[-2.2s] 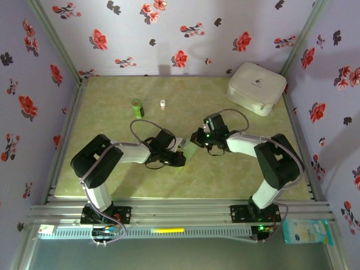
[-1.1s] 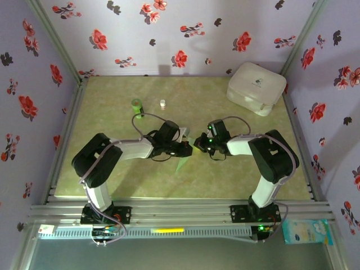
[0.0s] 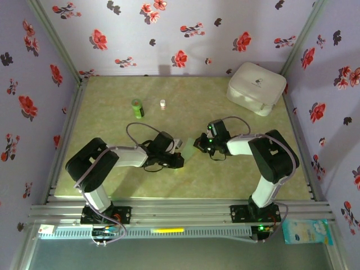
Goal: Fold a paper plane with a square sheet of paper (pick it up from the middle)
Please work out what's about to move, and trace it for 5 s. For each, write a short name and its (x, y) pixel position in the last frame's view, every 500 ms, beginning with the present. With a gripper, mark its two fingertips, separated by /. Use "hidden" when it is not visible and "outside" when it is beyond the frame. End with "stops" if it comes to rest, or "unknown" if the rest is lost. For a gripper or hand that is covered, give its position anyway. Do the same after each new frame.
robot's left gripper: (183, 164)/(184, 164) (179, 167)/(180, 167) (182, 163)/(183, 163) (179, 170)/(179, 170) (179, 164)/(179, 164) (192, 154)/(192, 154) (190, 156)/(190, 156) (190, 156)/(190, 156) (191, 155)/(191, 155) (190, 154)/(190, 154) (180, 145)/(182, 145)
robot's right gripper: (195, 145)/(195, 146) (196, 146)/(196, 146) (196, 146)/(196, 146) (196, 146)/(196, 146) (196, 146)/(196, 146) (196, 146)/(196, 146) (198, 145)/(198, 145) (199, 144)/(199, 145) (208, 135)/(209, 136) (204, 145)/(206, 146) (201, 143)/(204, 144)

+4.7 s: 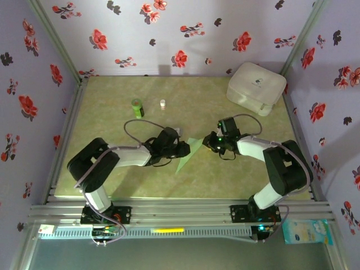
green folded paper plane: (188, 152) (188, 152) (188, 152) (189, 152) (189, 152) (186, 149) (177, 145) (169, 146) (171, 147) stops
robot's left gripper: (188, 149)/(189, 149) (180, 150)/(182, 149) (182, 154)/(185, 154) (184, 157)/(187, 156) (186, 159)/(188, 159) (189, 159)/(189, 159) (175, 149)/(175, 149) (168, 152)/(168, 152) (169, 152)/(170, 152) stops
robot's right gripper: (204, 144)/(206, 145) (200, 143)/(203, 145) (200, 143)/(202, 145) (199, 145)/(202, 147) (199, 145)/(201, 147) (199, 145)/(201, 147) (200, 141)/(203, 143) (197, 140)/(200, 142) stops

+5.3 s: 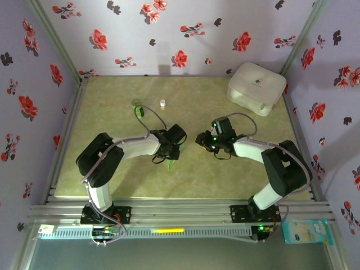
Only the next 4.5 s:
robot's left gripper: (171, 154)/(173, 155) (169, 155)/(174, 155) (169, 155)/(176, 155) (166, 153)/(175, 153) (161, 142)/(174, 141) (104, 132)/(126, 127) (94, 133)/(115, 129) (94, 127)/(114, 124) stops
robot's right gripper: (196, 141)/(200, 144) (198, 140)/(202, 143) (203, 140)/(207, 143) (206, 139)/(211, 141) (221, 129)/(234, 133) (245, 125)/(265, 129) (244, 122)/(262, 125) (243, 124)/(262, 128) stops

